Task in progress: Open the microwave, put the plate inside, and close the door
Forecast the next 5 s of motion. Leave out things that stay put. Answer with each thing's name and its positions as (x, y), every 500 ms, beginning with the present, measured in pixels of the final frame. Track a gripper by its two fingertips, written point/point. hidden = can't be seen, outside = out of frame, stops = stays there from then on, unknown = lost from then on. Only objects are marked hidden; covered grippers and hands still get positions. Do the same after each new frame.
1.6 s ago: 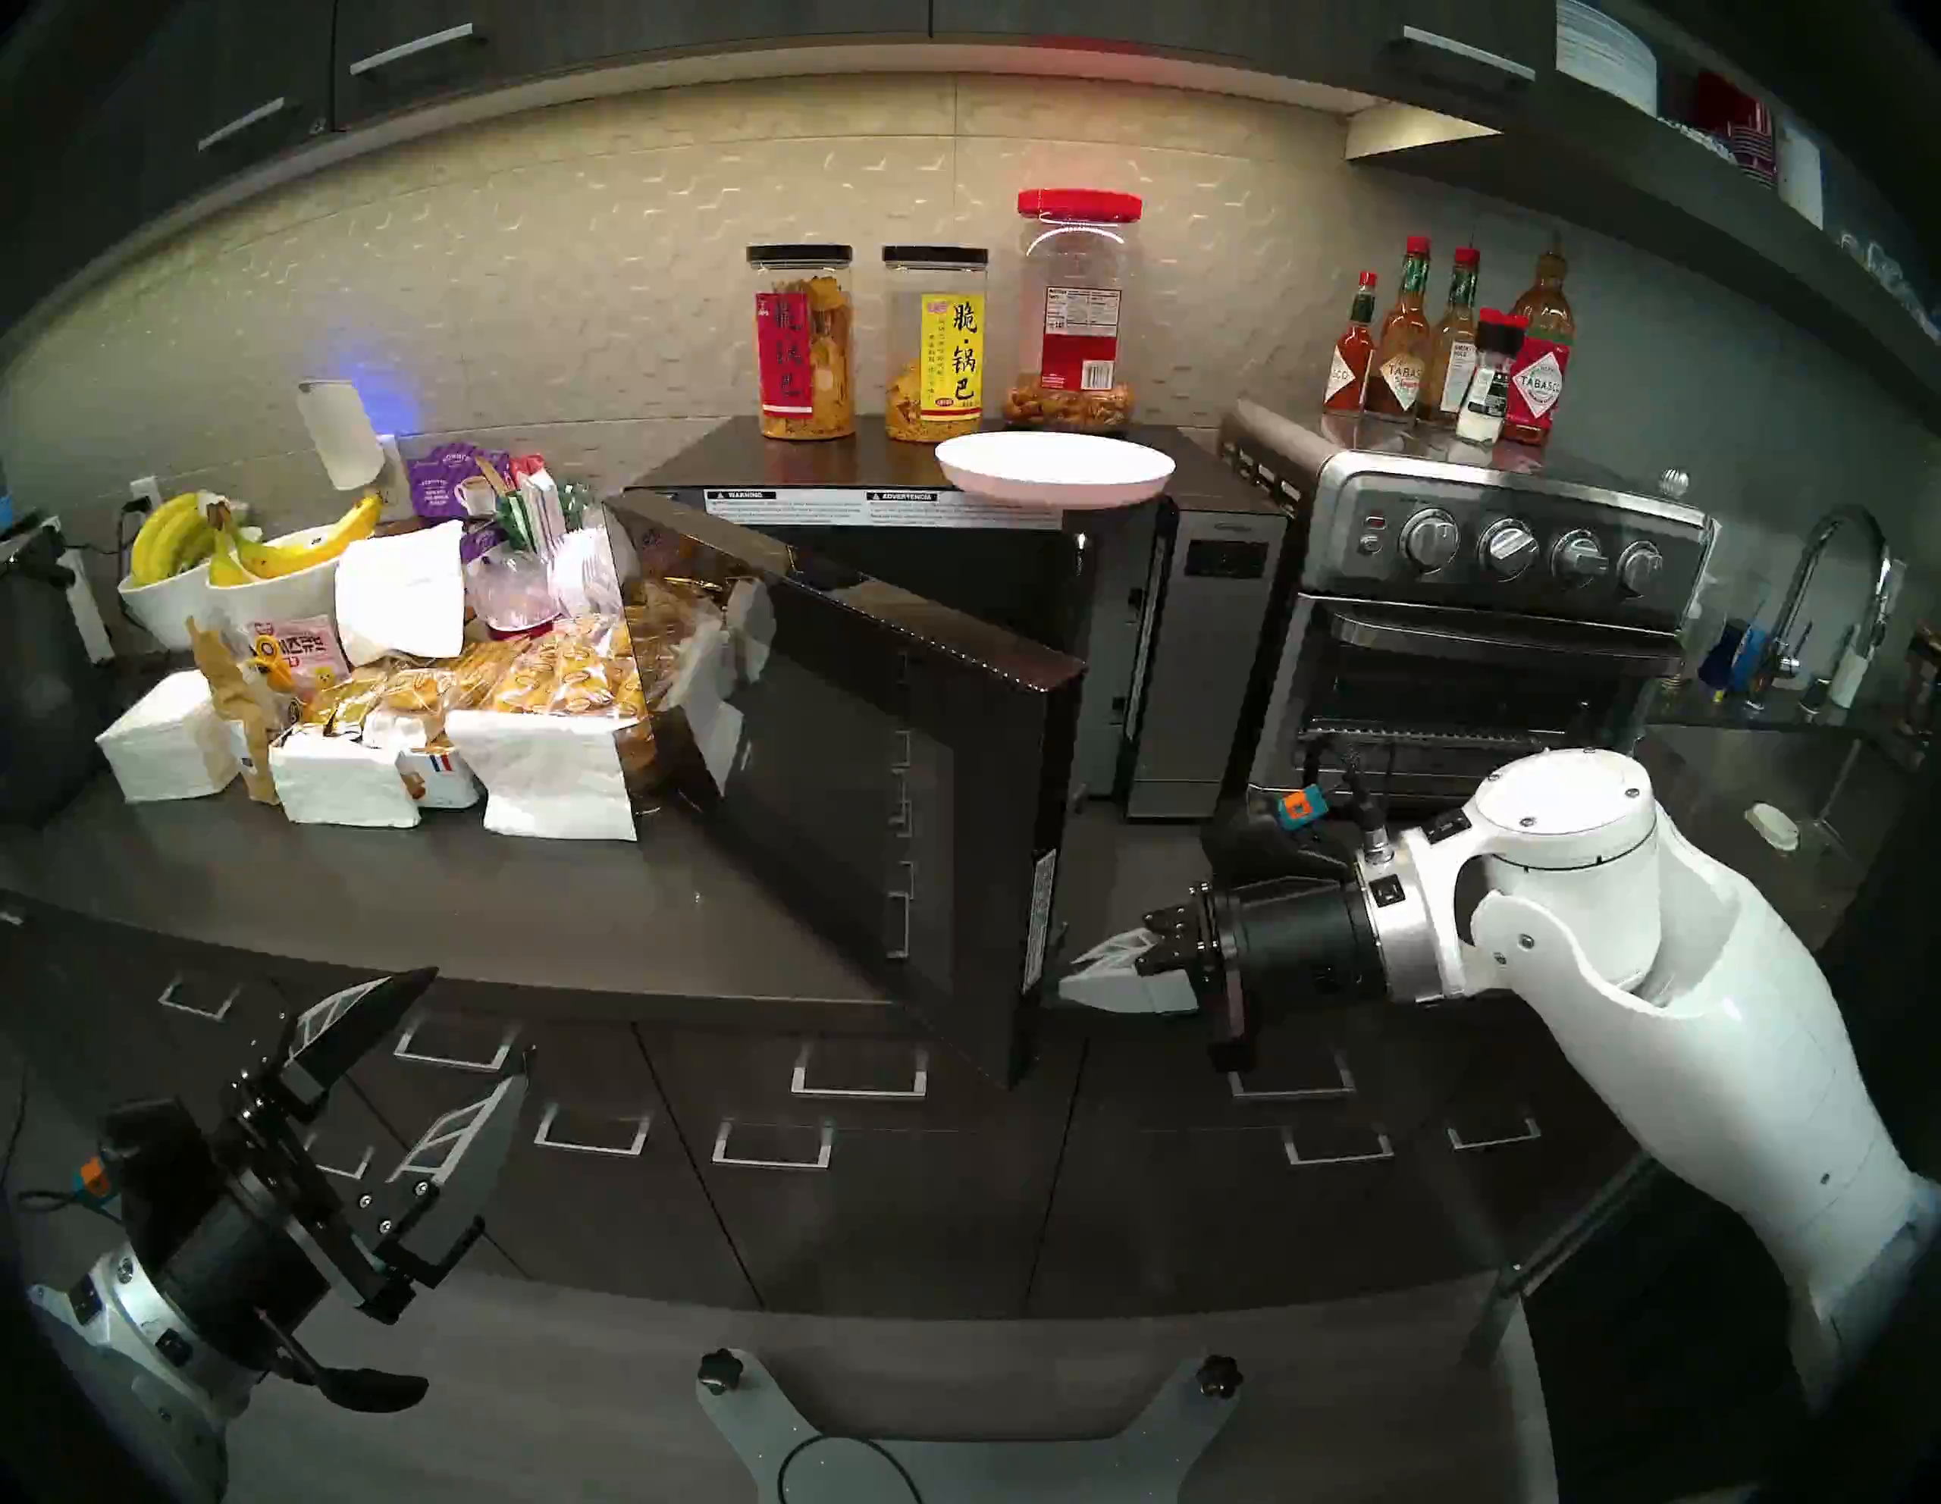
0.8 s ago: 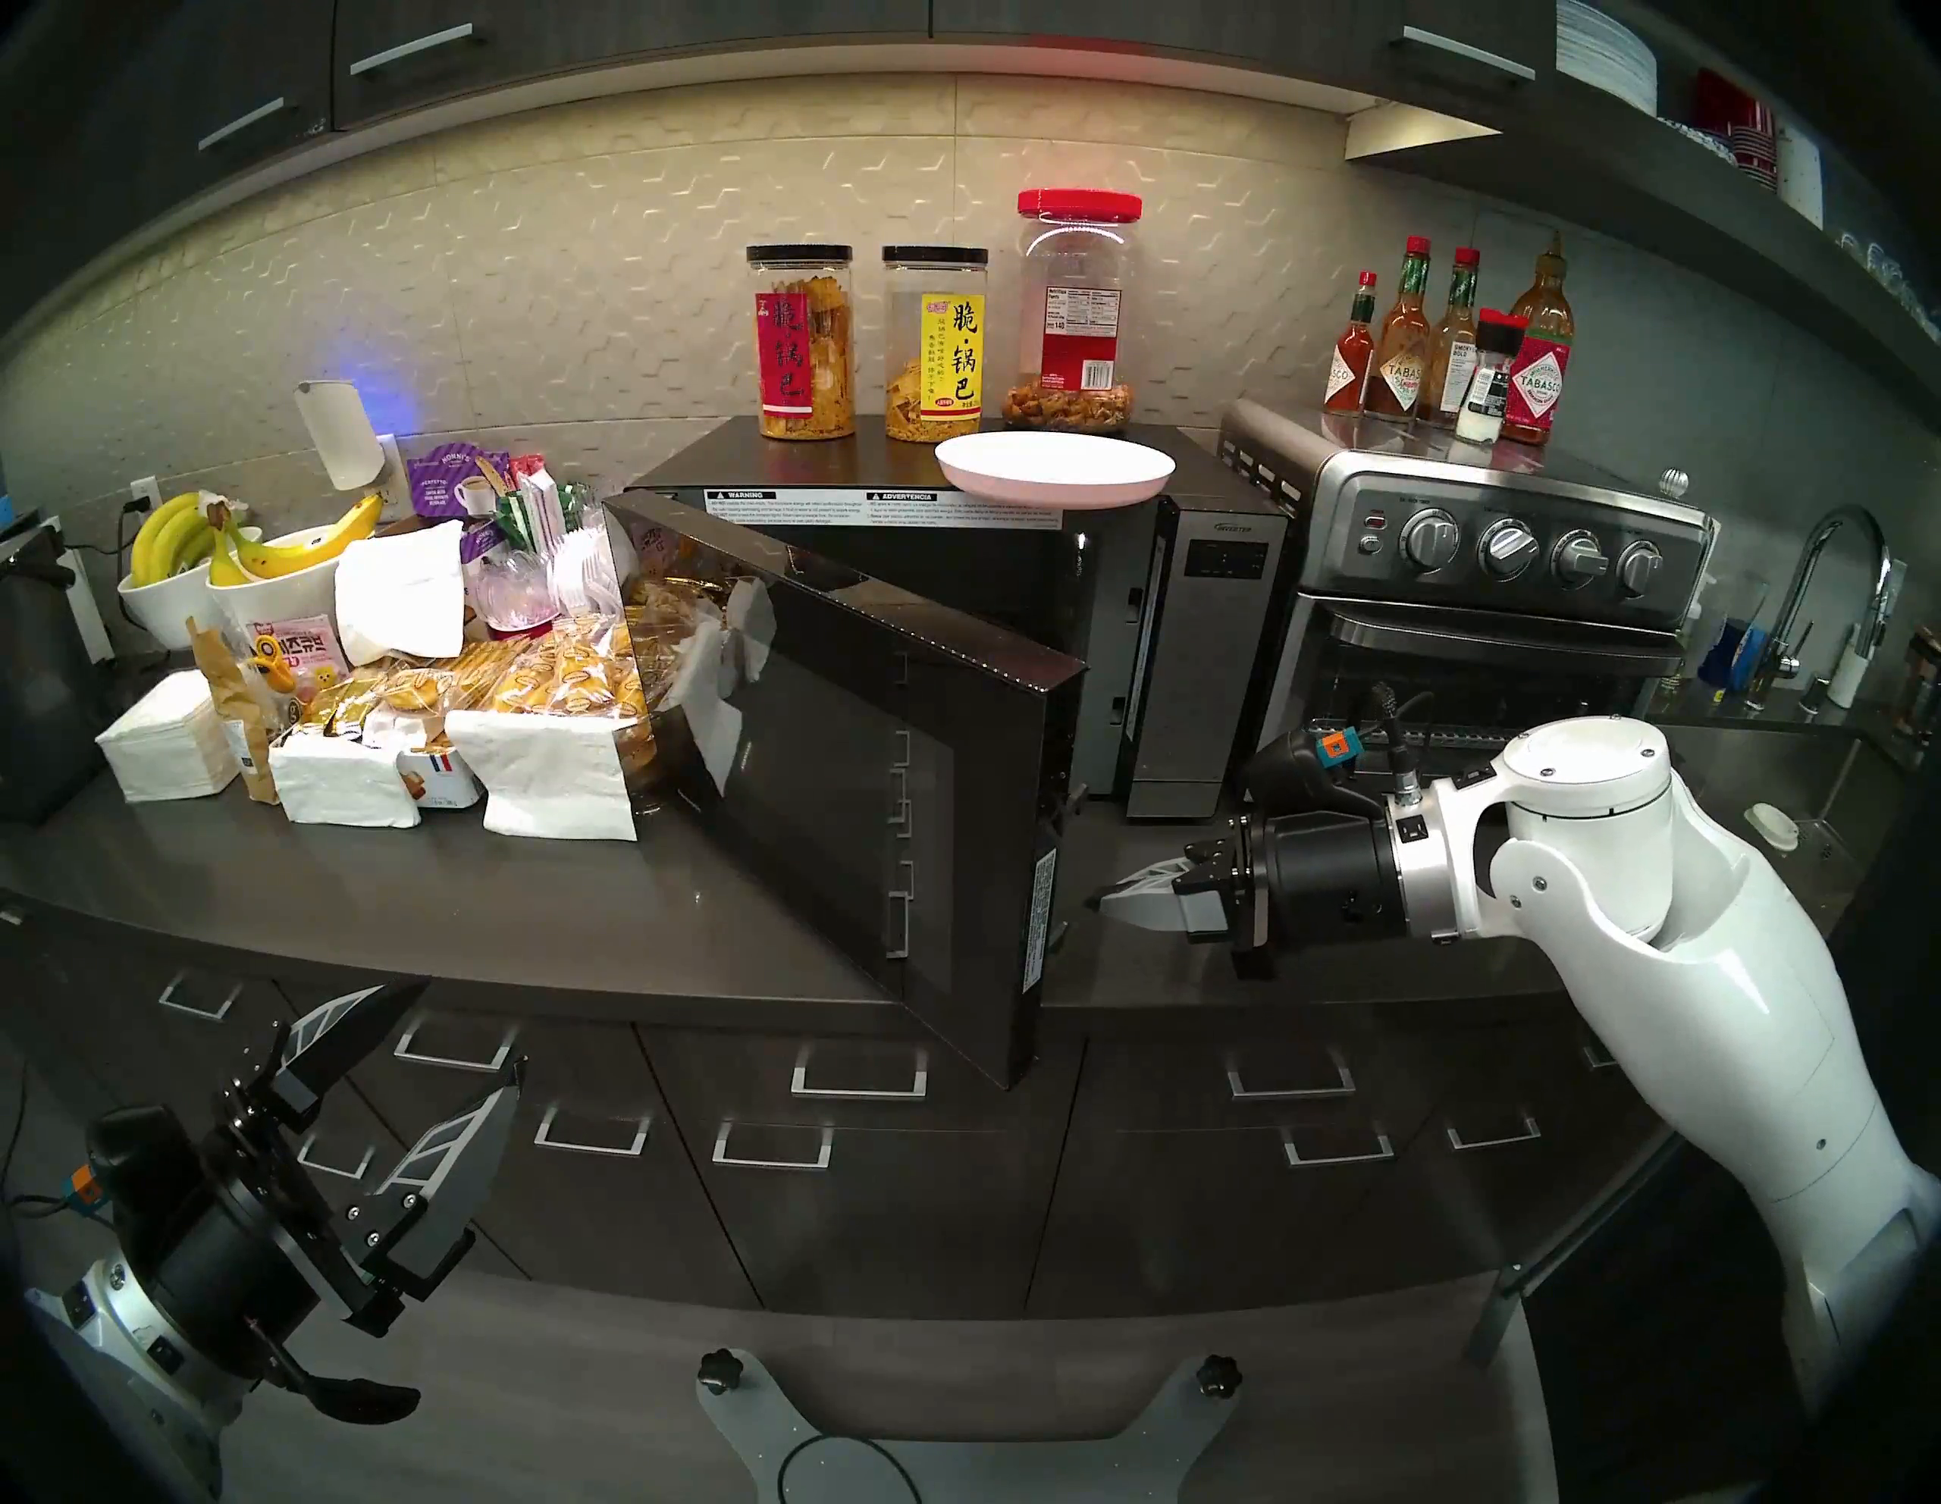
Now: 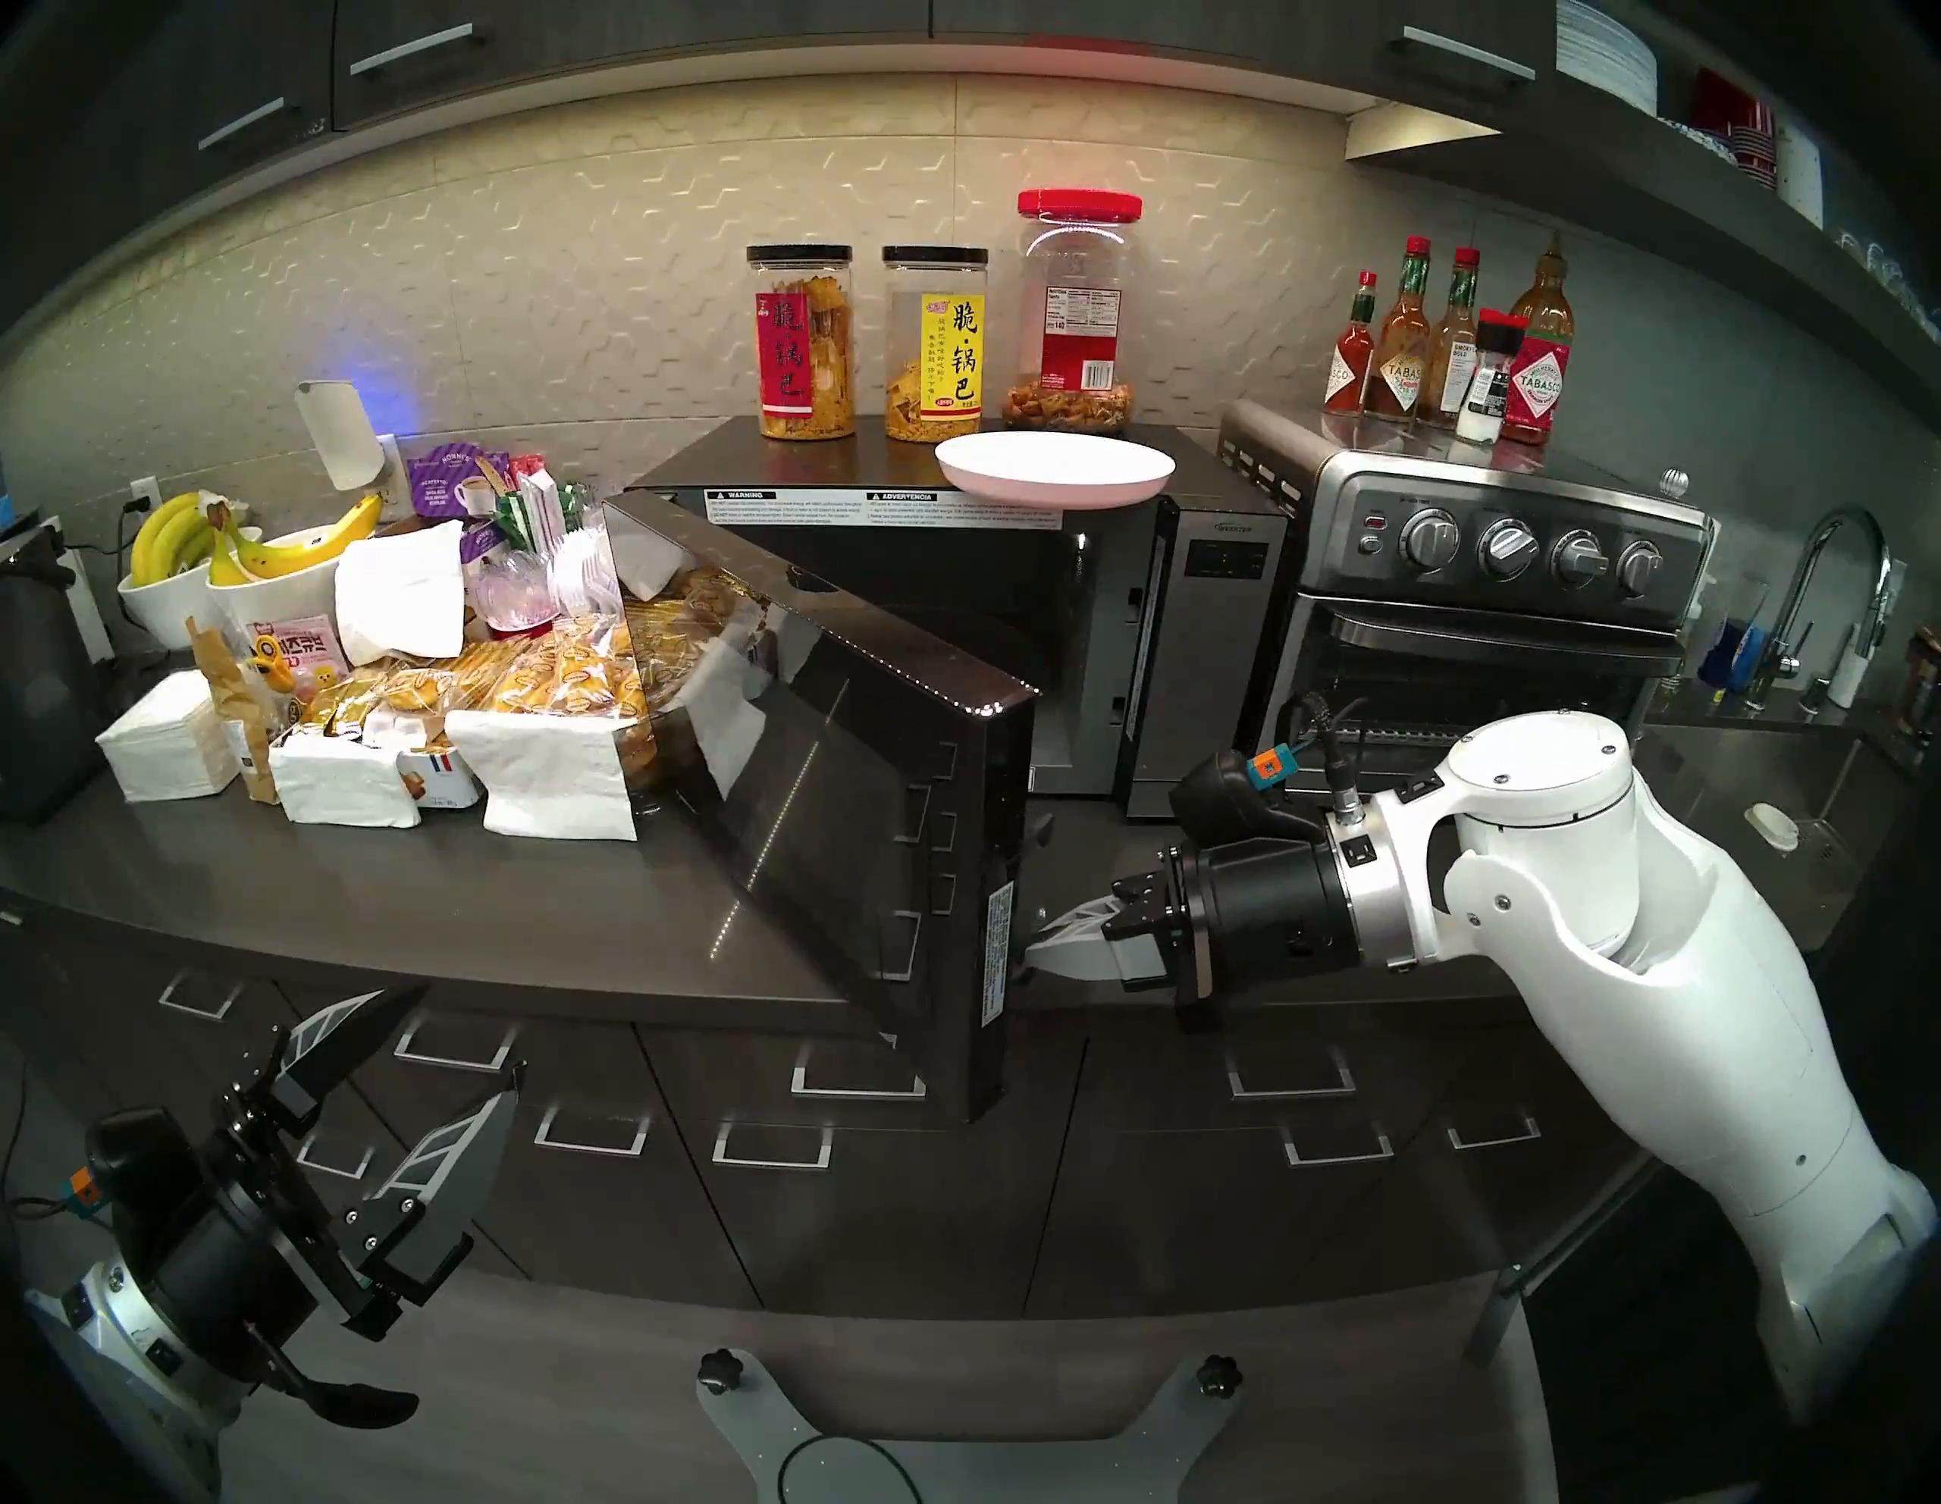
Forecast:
black microwave door: (834, 776) (825, 781) (816, 785) (816, 785) (816, 785) (821, 783) (810, 787) (786, 796) (731, 815) (678, 829) (597, 849)
robot's right gripper: (1027, 958)/(1025, 961) (1001, 1018)/(1000, 1021) (942, 1081)/(941, 1085) (911, 1119)/(910, 1124) (984, 1029)/(983, 1033) (1039, 934)/(1037, 937) (956, 926)/(954, 929) (881, 944)/(880, 947) (837, 987)/(836, 991) (782, 1055)/(780, 1059) (693, 1117)/(691, 1122)

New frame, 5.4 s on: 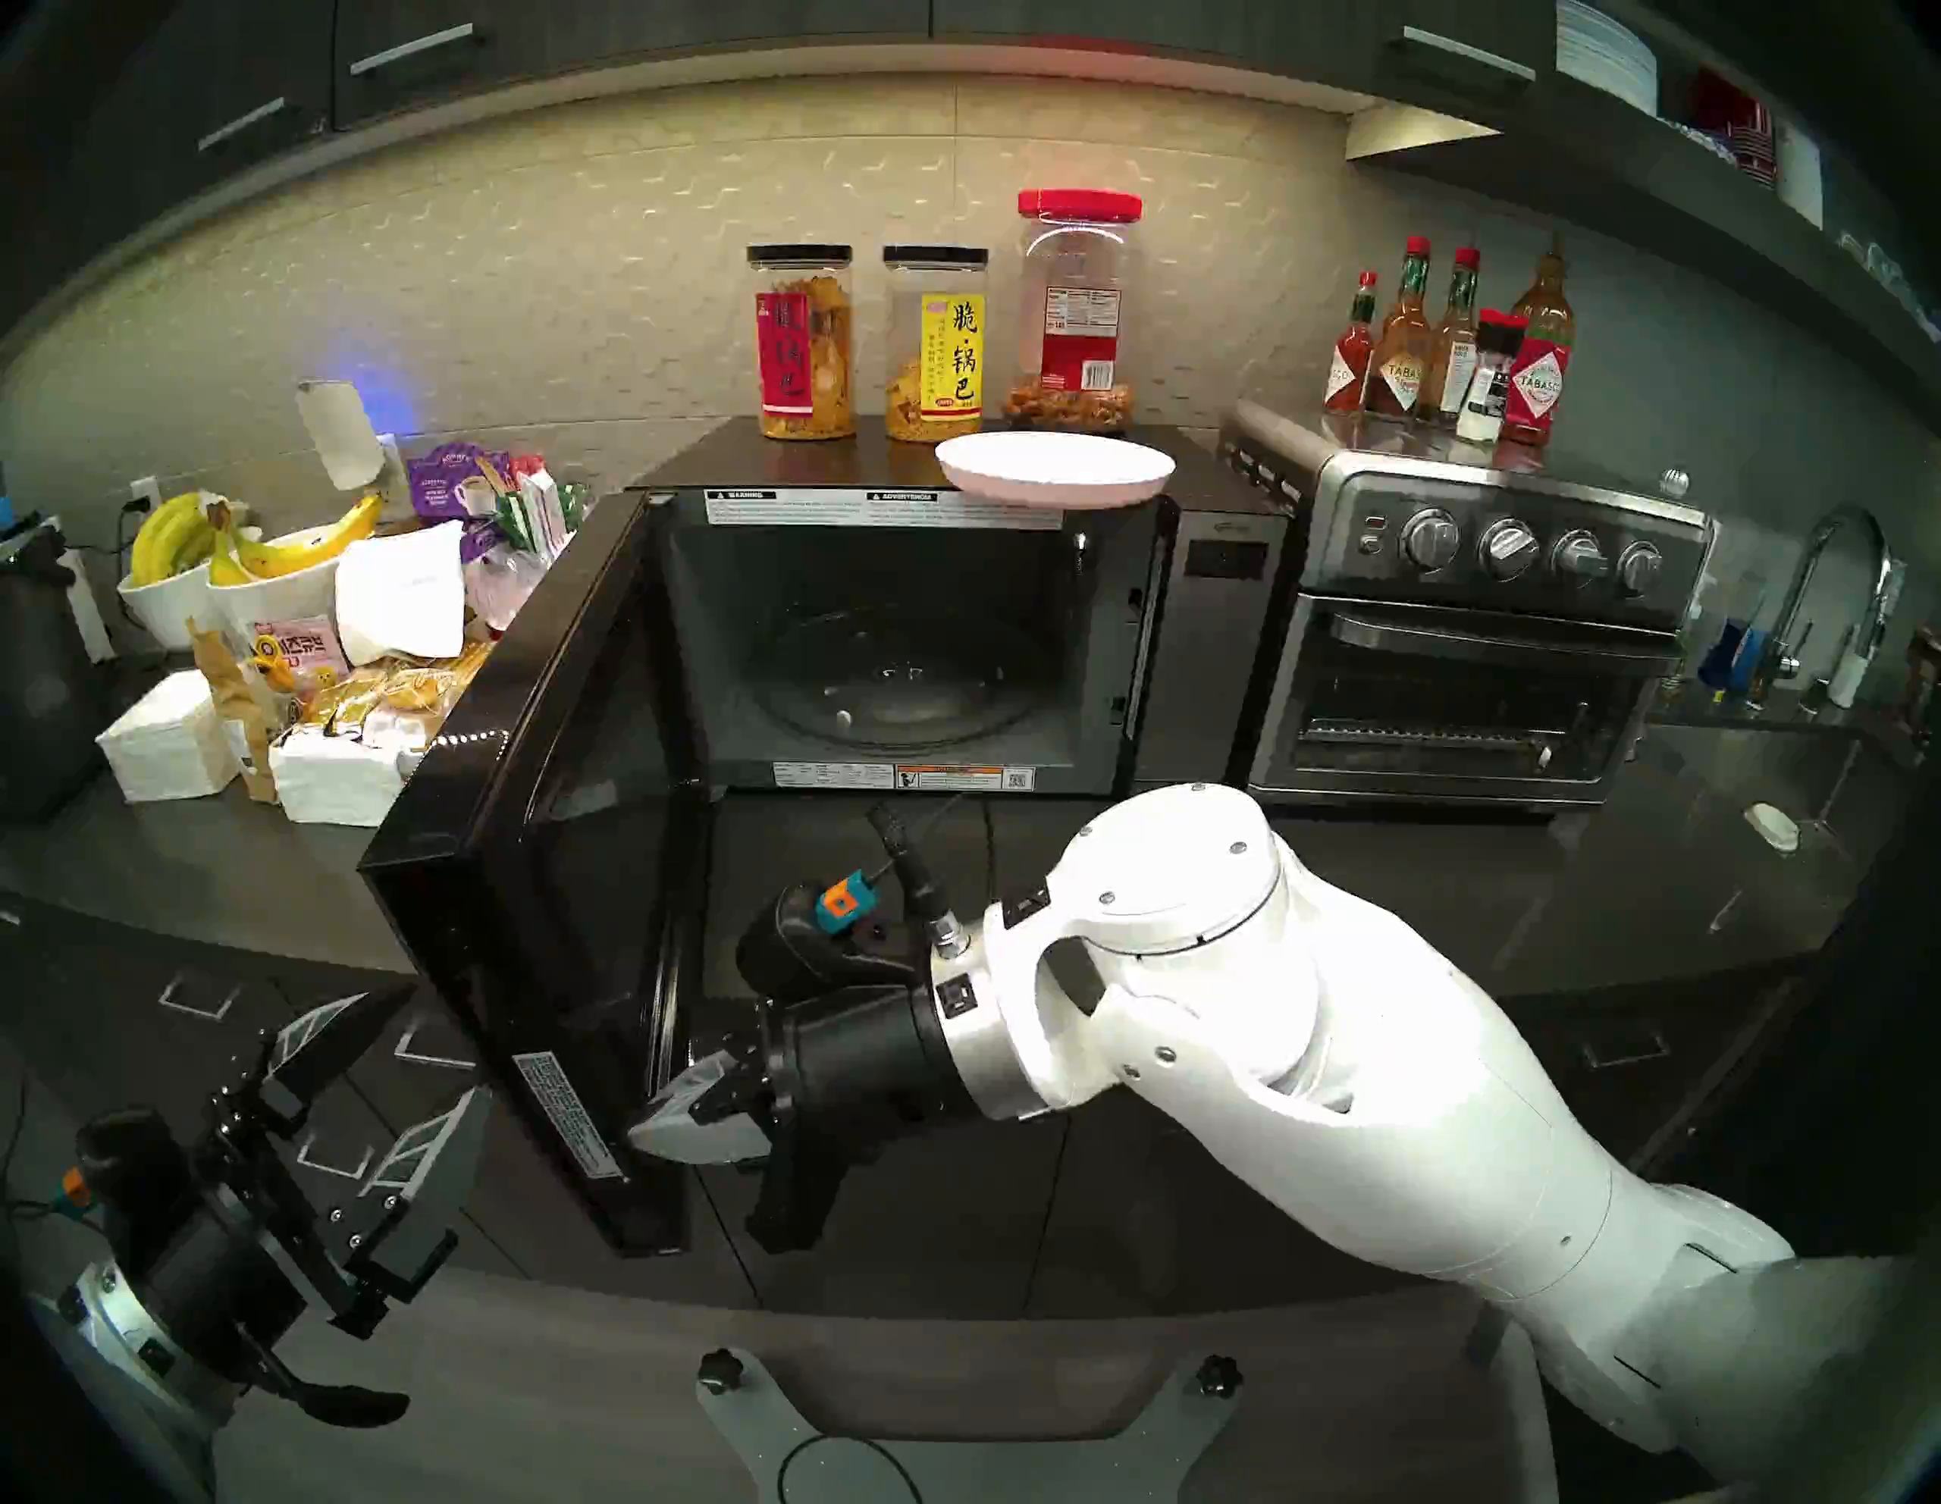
robot's right gripper: (641, 1135)/(639, 1140) (679, 1100)/(677, 1105) (731, 1079)/(729, 1083) (815, 1020)/(813, 1024) (1001, 947)/(1000, 949) (1153, 919)/(1138, 955) (1222, 907)/(1223, 963) (1237, 884)/(1237, 949) (1251, 878)/(1249, 943) stops

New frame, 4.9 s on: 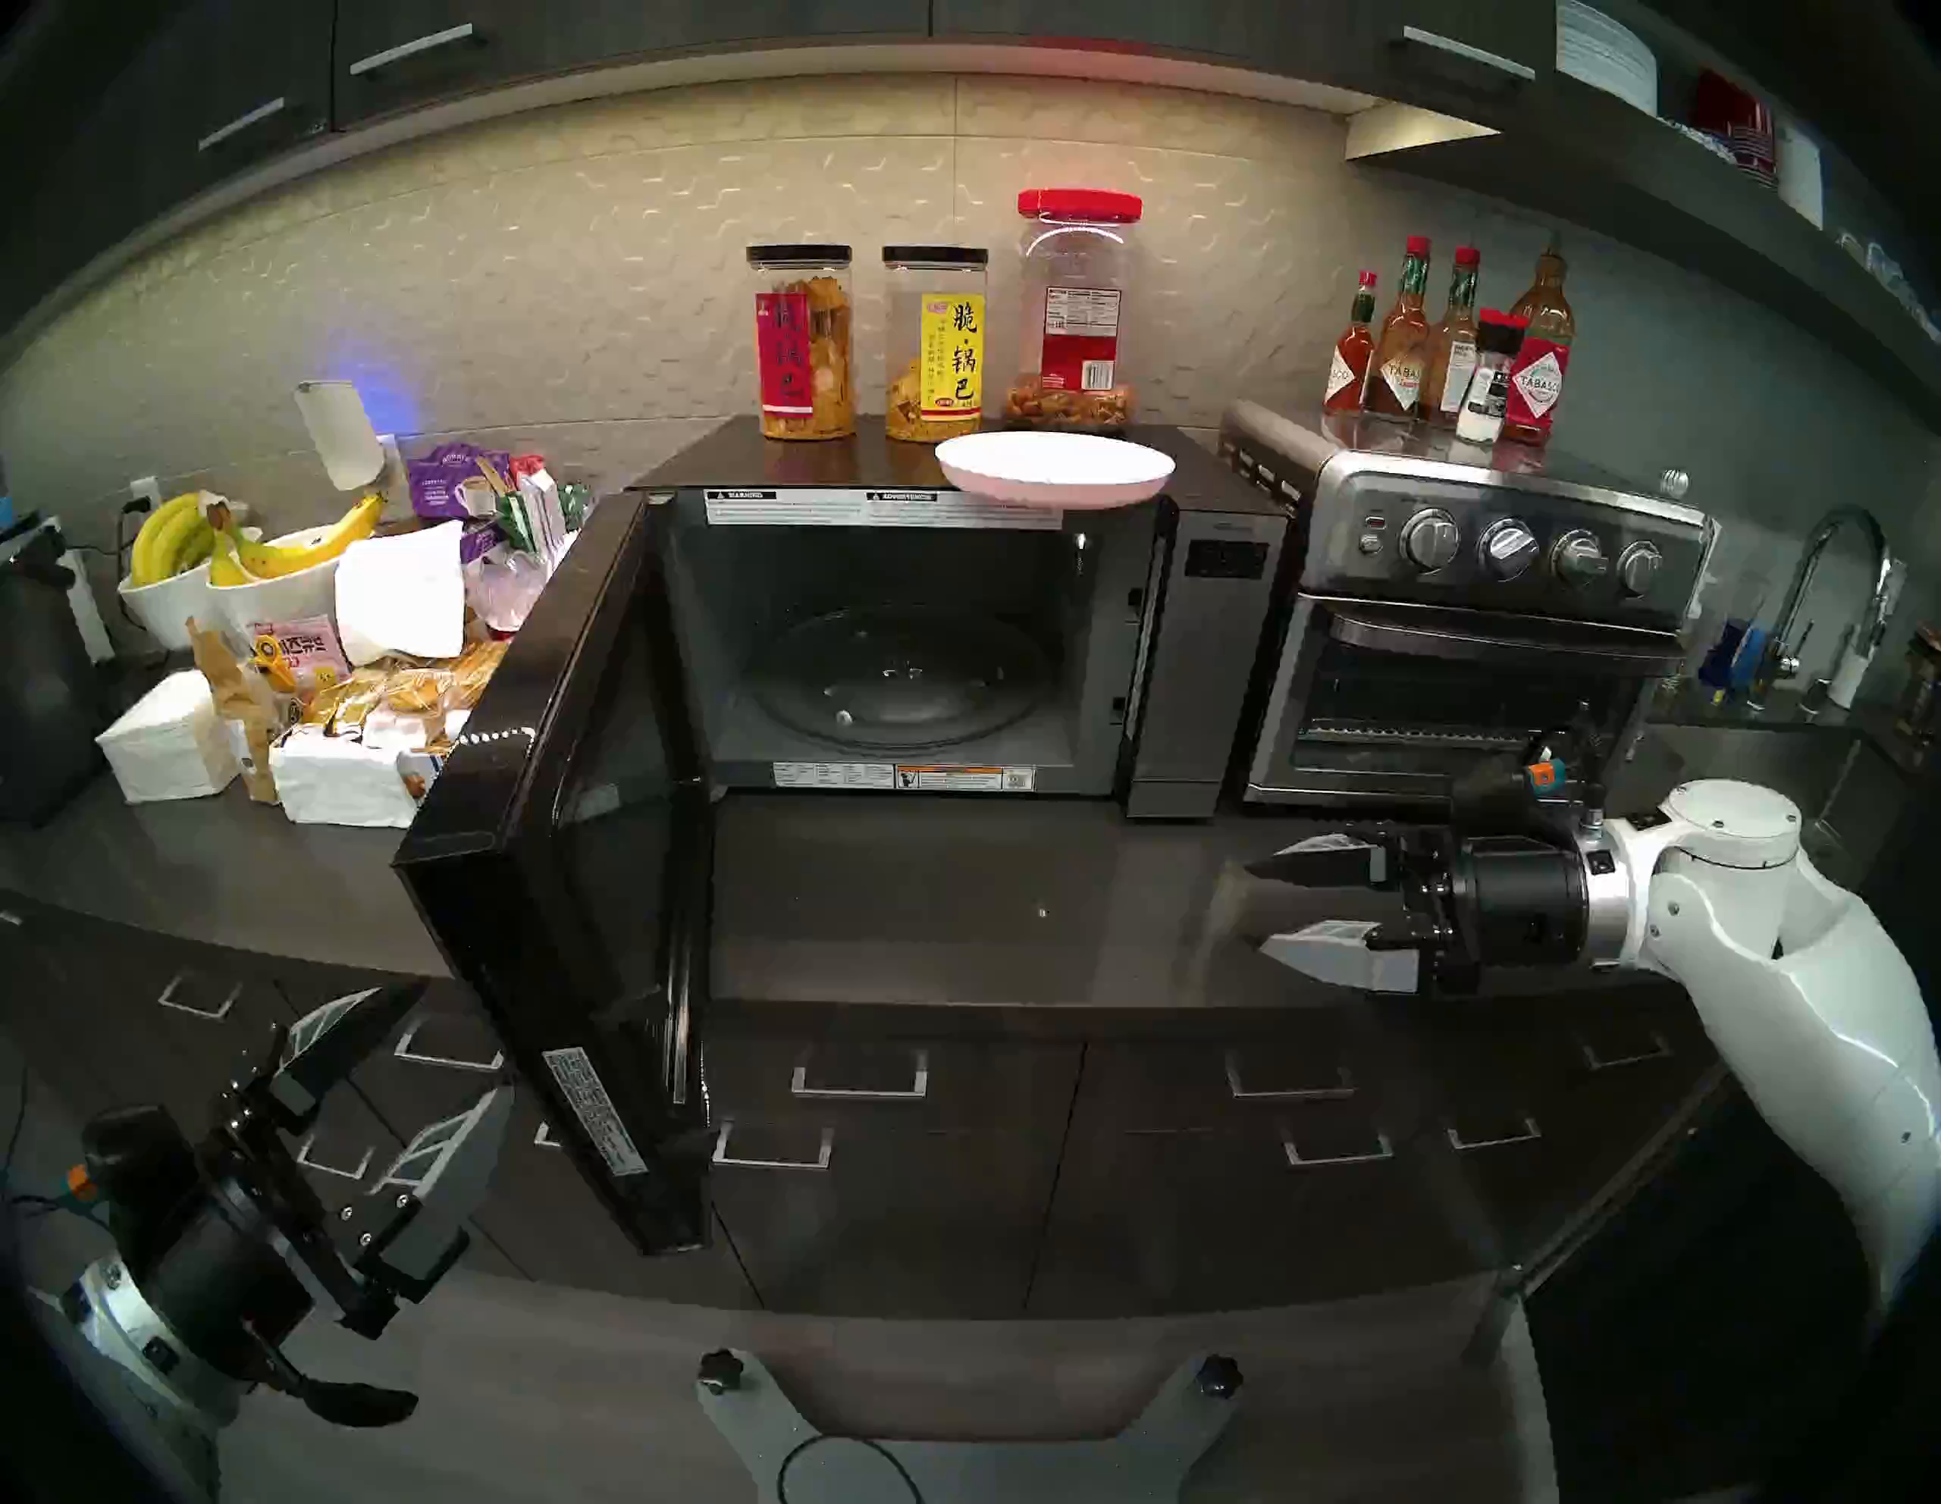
robot's right gripper: (1255, 877)/(1253, 944) (1255, 875)/(1254, 942) (1249, 871)/(1246, 939) (1234, 816)/(1226, 880) (1219, 716)/(1201, 777) (1195, 635)/(1166, 690) (1151, 591)/(1111, 636) (1114, 540)/(1065, 573) (1083, 506)/(1028, 529) (1092, 453)/(1036, 468) (1112, 383)/(1057, 389)

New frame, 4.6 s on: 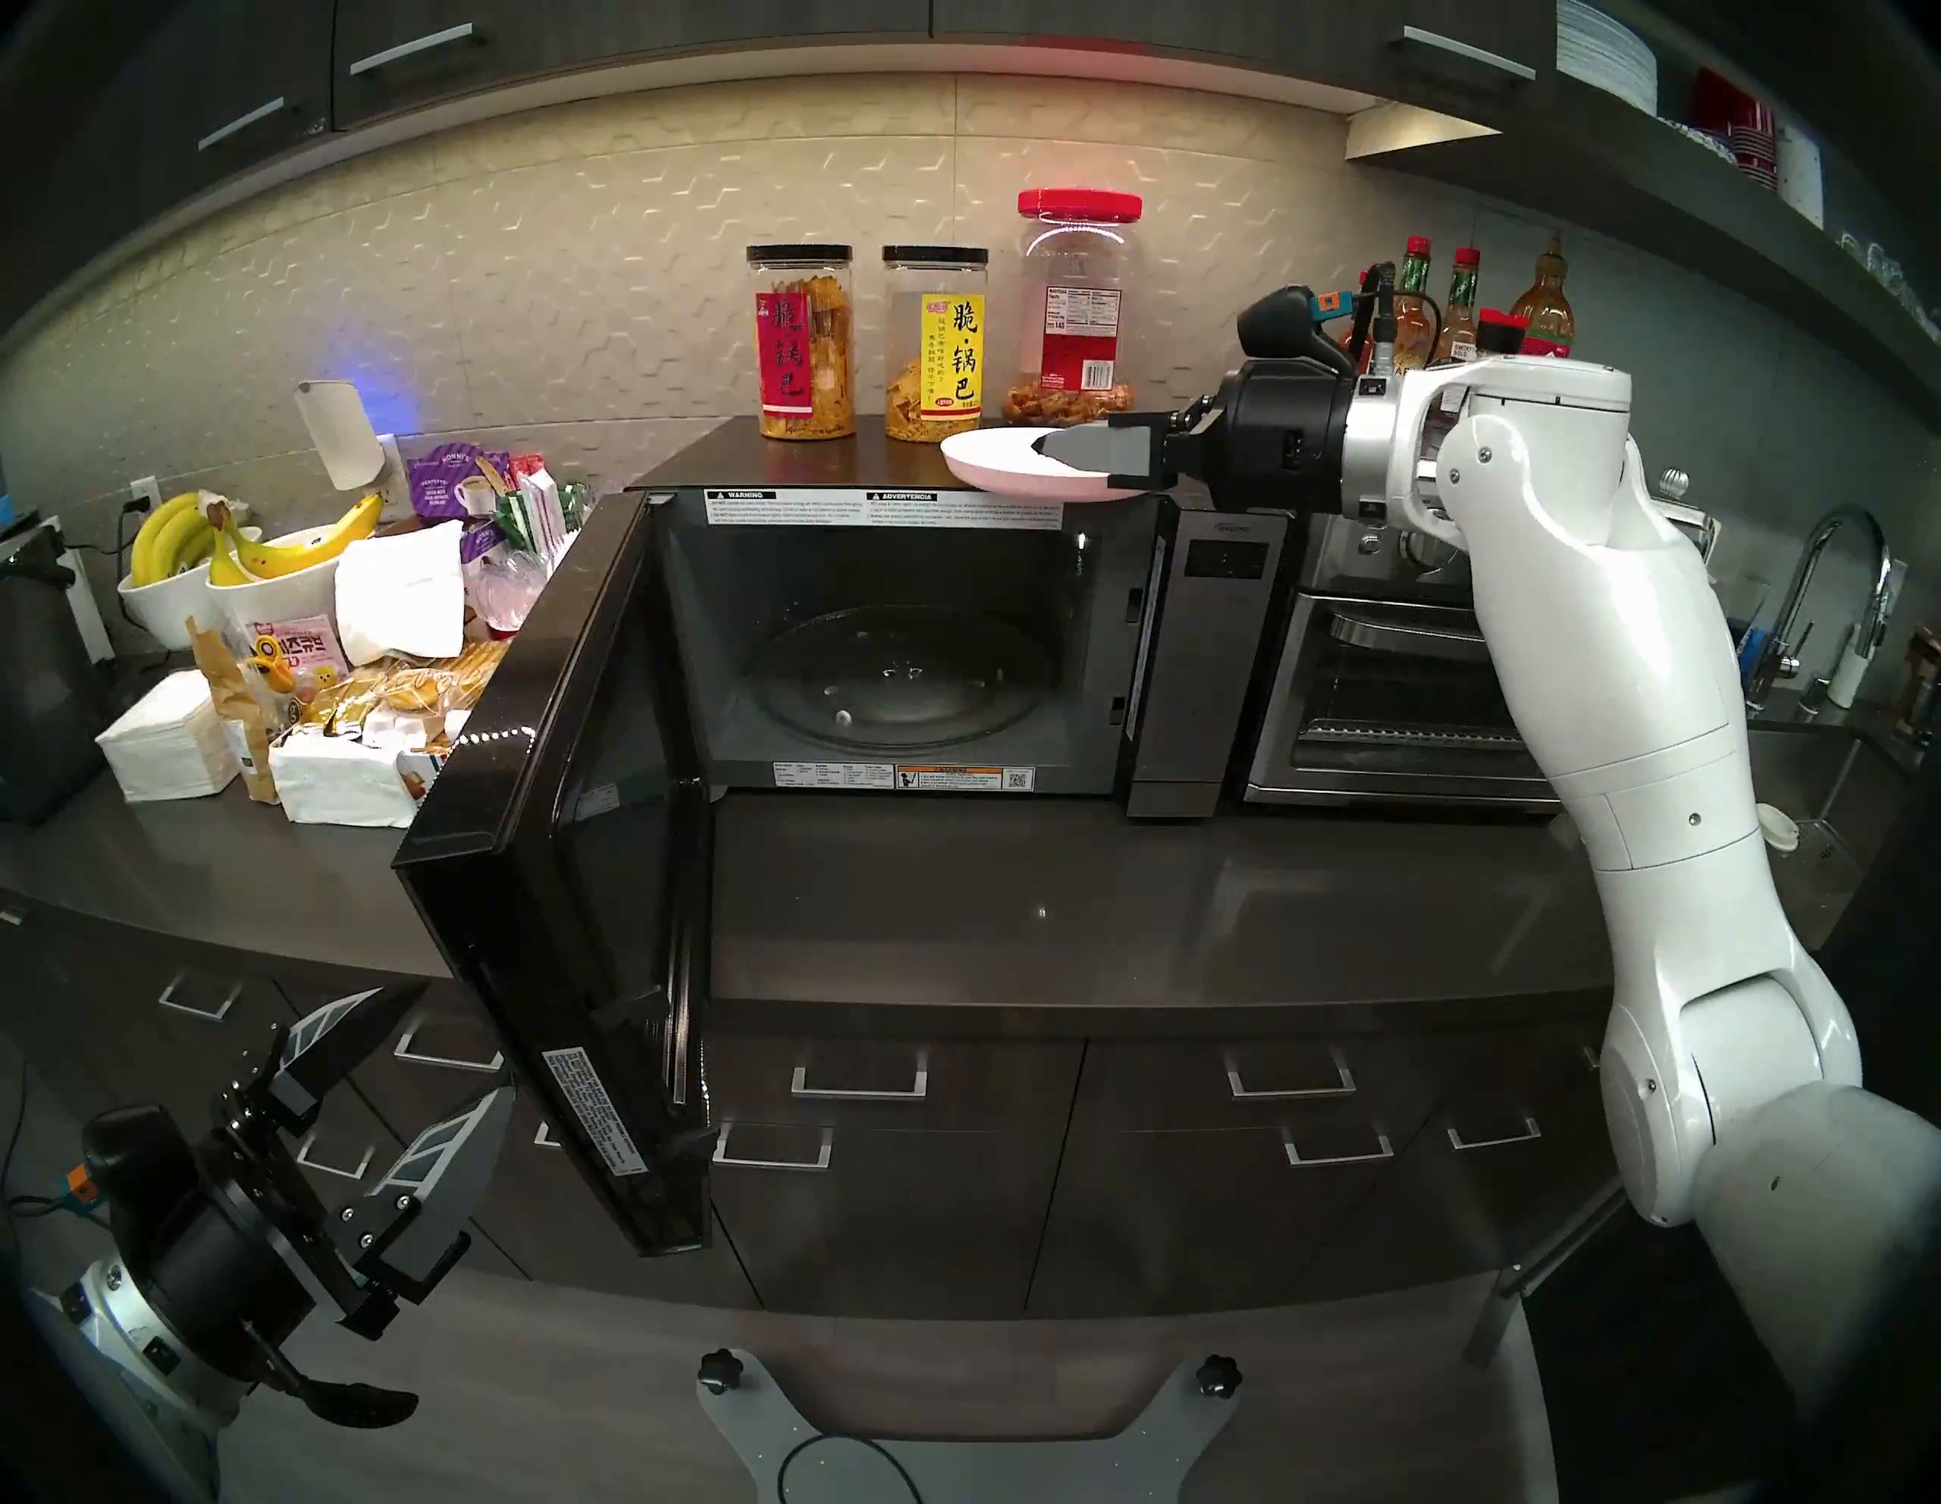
robot's right gripper: (1099, 434)/(1044, 446) (1114, 376)/(1059, 381) (1107, 380)/(1054, 392) (1141, 383)/(1086, 402) (1142, 406)/(1088, 431) (1135, 429)/(1087, 459) (1140, 442)/(1097, 477) (1141, 440)/(1103, 475) (1132, 443)/(1100, 479) (1112, 466)/(1086, 506) (1097, 471)/(1076, 513)

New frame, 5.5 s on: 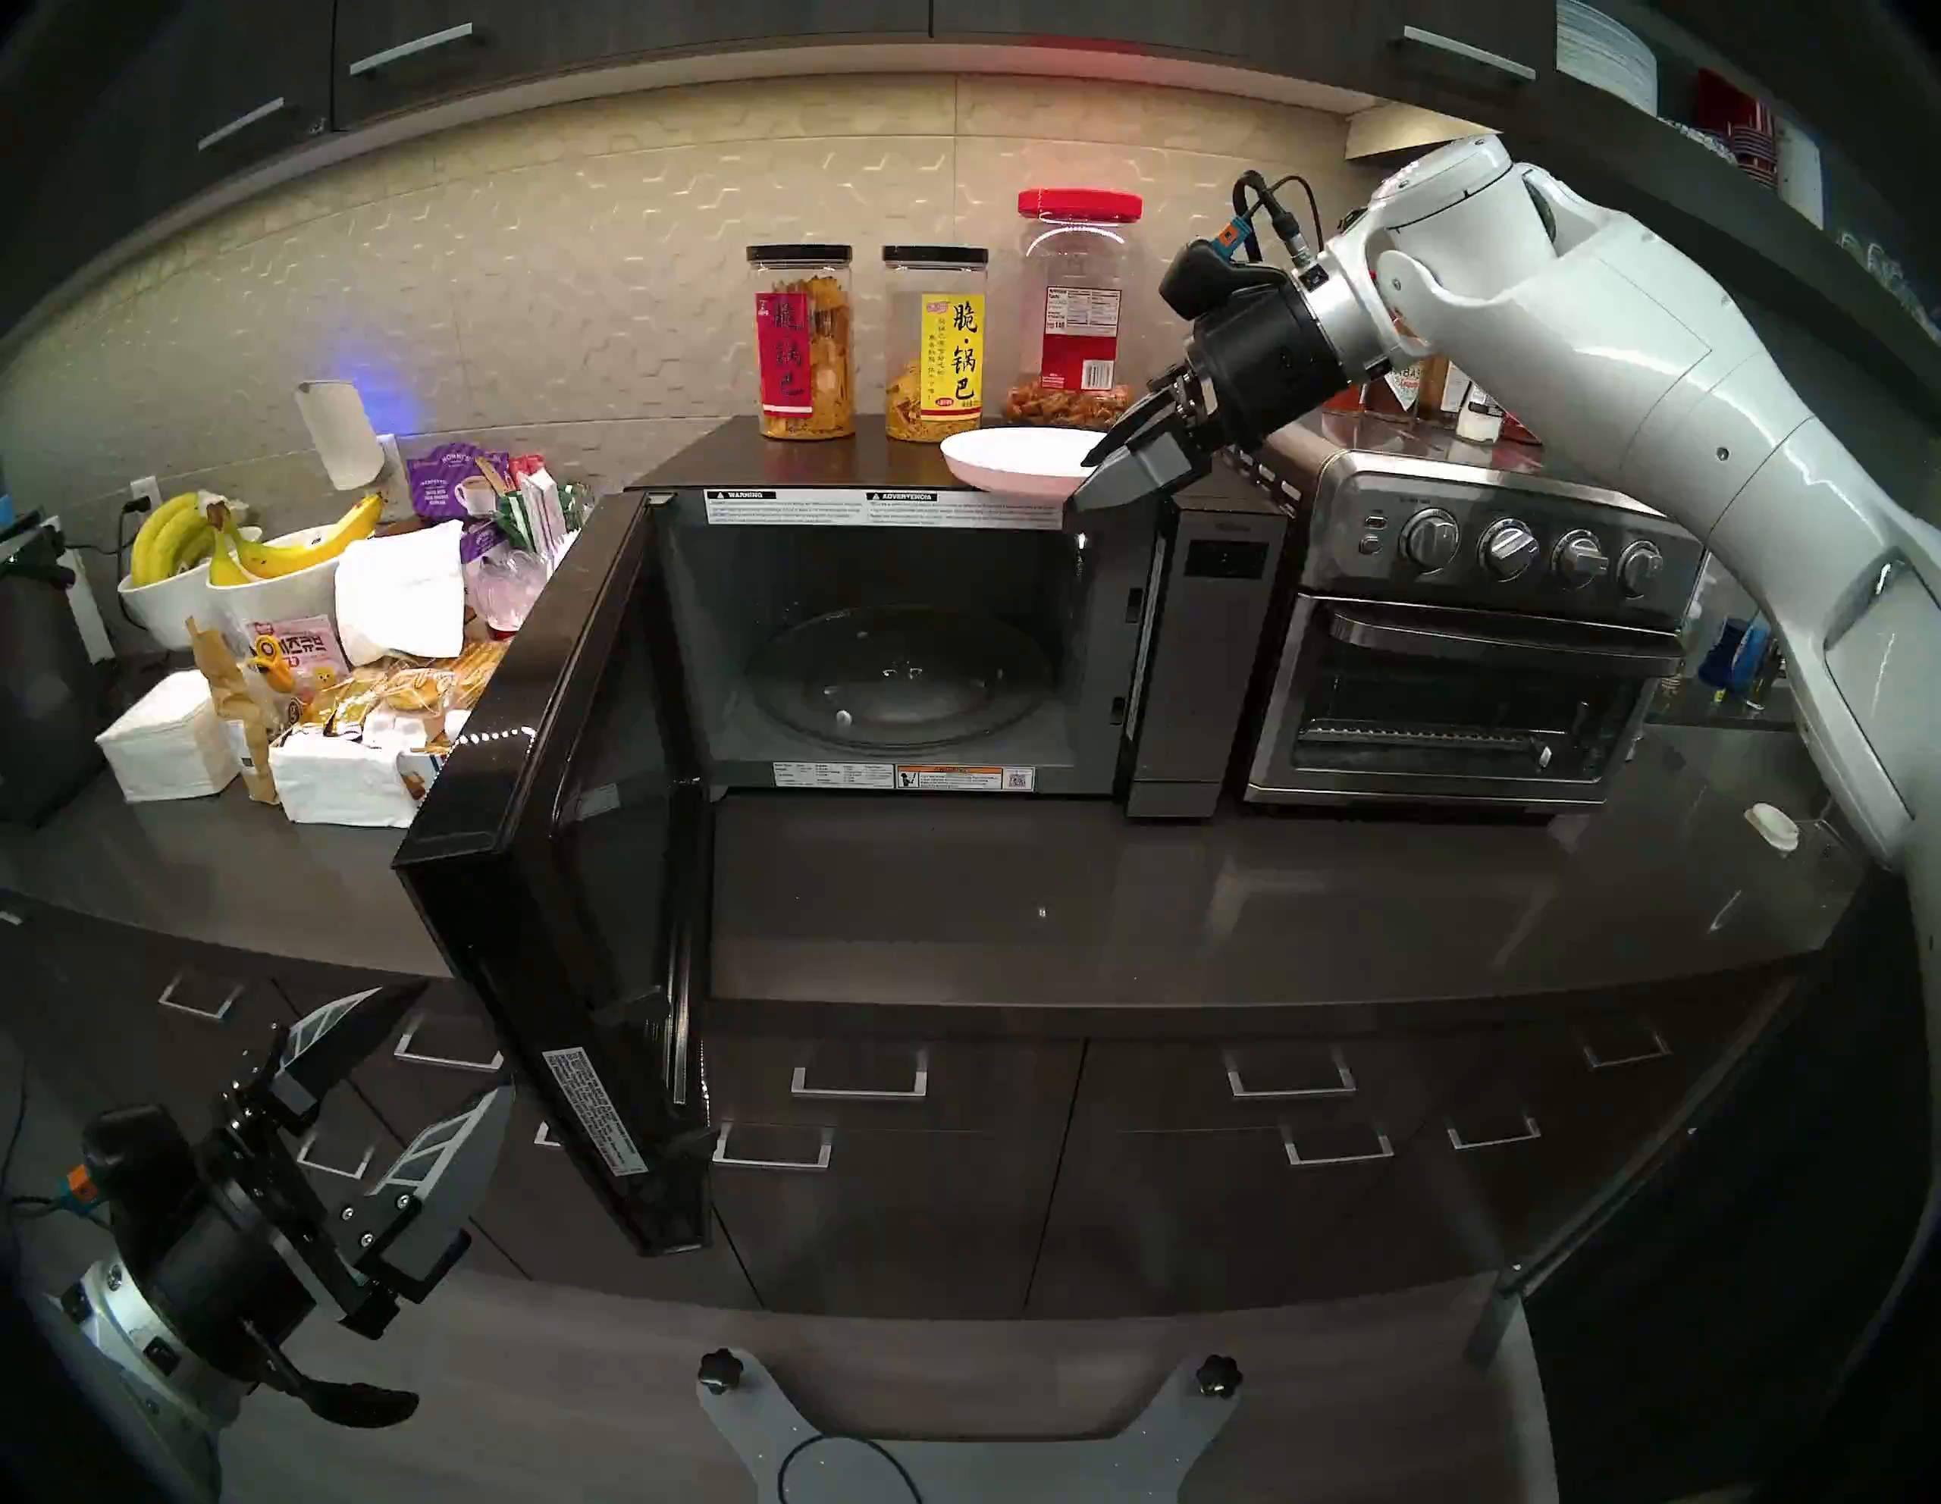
pink plate: (1055, 464) (1055, 464) (1055, 464) (1058, 467) (1068, 470) (1083, 447) (1098, 423) (1114, 403) (1131, 388) (1140, 415) (1132, 487)
robot's right gripper: (1093, 466)/(1075, 509) (1091, 457)/(1075, 500) (1086, 473)/(1071, 517) (1077, 488)/(1070, 512) (1069, 494)/(1065, 510) (1069, 482)/(1069, 484) (1094, 418)/(1094, 420) (1112, 371)/(1112, 372) (1134, 357)/(1133, 358) (1146, 386)/(1146, 388) (1147, 467)/(1147, 469)

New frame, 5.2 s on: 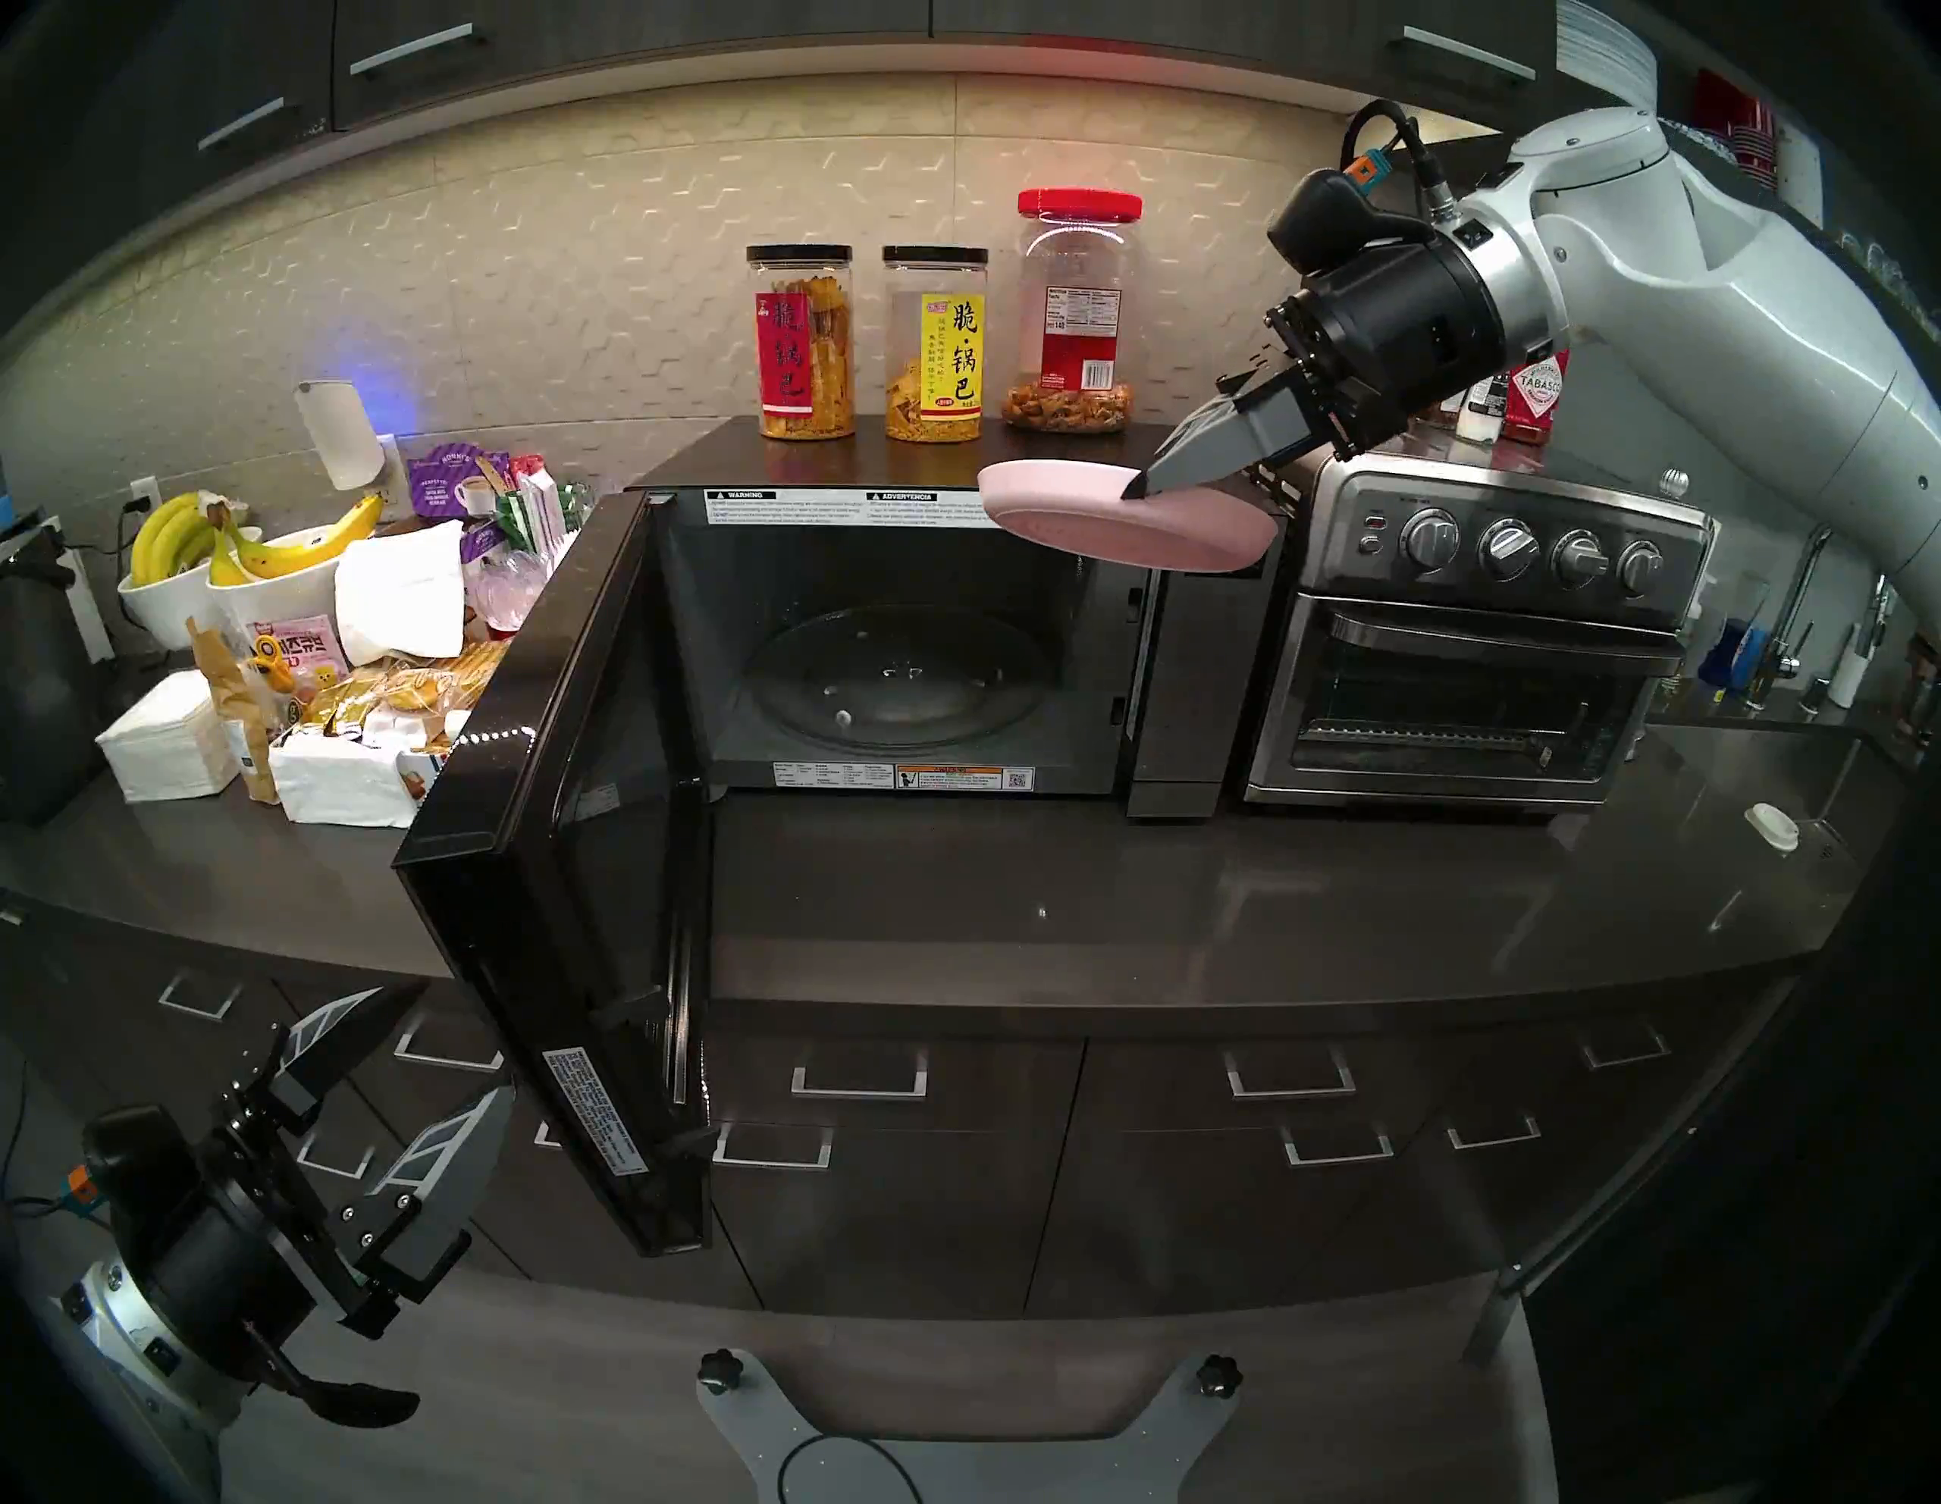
pink plate: (1128, 515) (1090, 560) (1052, 604) (1010, 640) (972, 663) (960, 672) (949, 682) (931, 685) (925, 673) (917, 670) (910, 667)
robot's right gripper: (1144, 497)/(1144, 499) (1124, 553)/(1126, 556) (1082, 601)/(1084, 603) (1028, 640)/(1028, 642) (981, 666)/(981, 669) (967, 677)/(967, 680) (949, 698)/(949, 701) (922, 707)/(922, 710) (916, 700)/(915, 703) (908, 695)/(908, 698) (892, 703)/(892, 707)

